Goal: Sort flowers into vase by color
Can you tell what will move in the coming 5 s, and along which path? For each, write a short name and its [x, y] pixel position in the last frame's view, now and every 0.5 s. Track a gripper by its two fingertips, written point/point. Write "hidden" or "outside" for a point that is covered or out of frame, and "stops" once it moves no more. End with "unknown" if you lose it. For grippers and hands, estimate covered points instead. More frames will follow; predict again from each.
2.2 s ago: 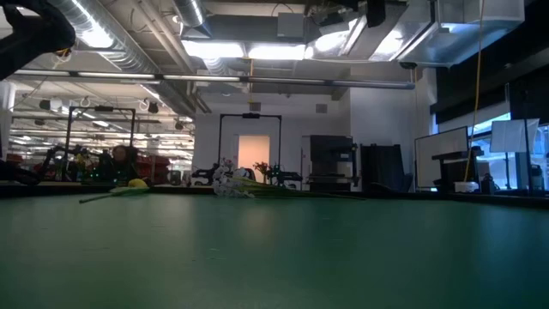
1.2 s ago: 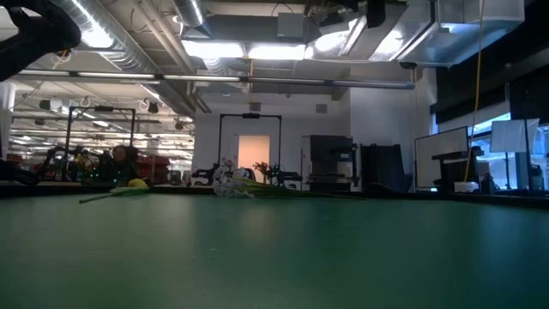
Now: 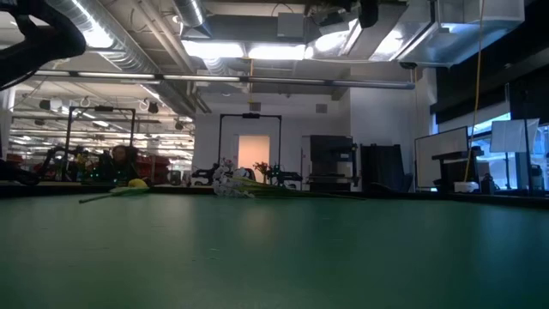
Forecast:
robot's left gripper: outside outside outside outside outside [91, 152]/[91, 152] [122, 173]/[135, 171] [109, 188]/[124, 188] [135, 195]/[142, 195] [186, 95]/[186, 94] outside
robot's right gripper: outside outside outside outside [268, 3]/[281, 18] [261, 45]/[273, 53] [272, 45]/[284, 50] [299, 34]/[308, 40] [312, 36]/[318, 47] [315, 37]/[319, 50] [314, 37]/[319, 52]

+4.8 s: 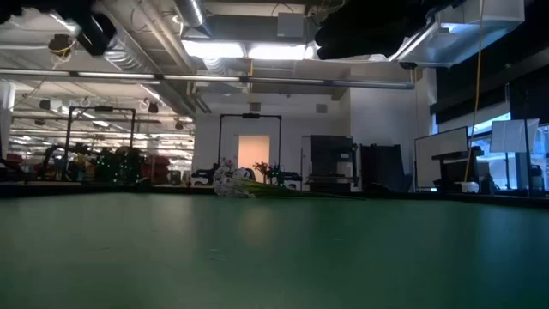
robot's left gripper: outside outside outside outside outside outside outside outside outside outside [89, 0]/outside
robot's right gripper: [315, 36]/[319, 51] [313, 36]/[320, 53] [308, 38]/[320, 53] [302, 48]/[315, 62] [295, 38]/[309, 54] [294, 36]/[306, 54] [293, 38]/[306, 55] [293, 39]/[306, 55] [293, 40]/[306, 56] [271, 103]/[283, 108] [311, 186]/[321, 185]

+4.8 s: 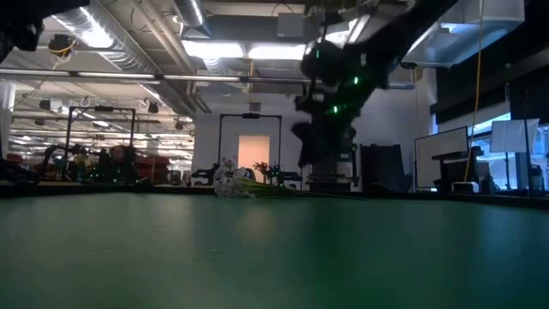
robot's left gripper: outside [89, 2]/outside [117, 2]/outside [148, 6]/outside [160, 15]/outside [160, 22]/outside [161, 30]/outside [161, 32]/[149, 1] [158, 29]/outside [161, 18]/outside outside
robot's right gripper: [298, 160]/[308, 158] [317, 197]/[323, 196] [288, 153]/[288, 153] [234, 4]/[234, 4] [290, 109]/[292, 109] [323, 192]/[331, 191] [319, 191]/[319, 191] [318, 192]/[327, 192] [317, 198]/[321, 198] [287, 148]/[287, 148] outside

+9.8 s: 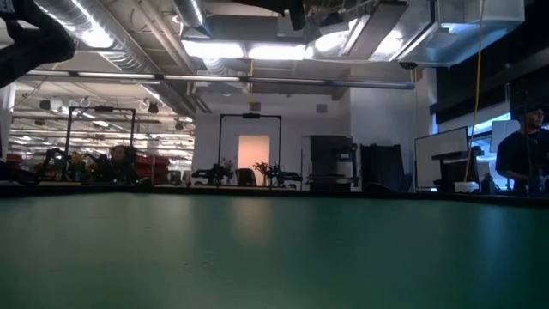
robot's right gripper: outside outside outside outside outside/[233, 2] outside outside outside outside/[244, 1] outside outside

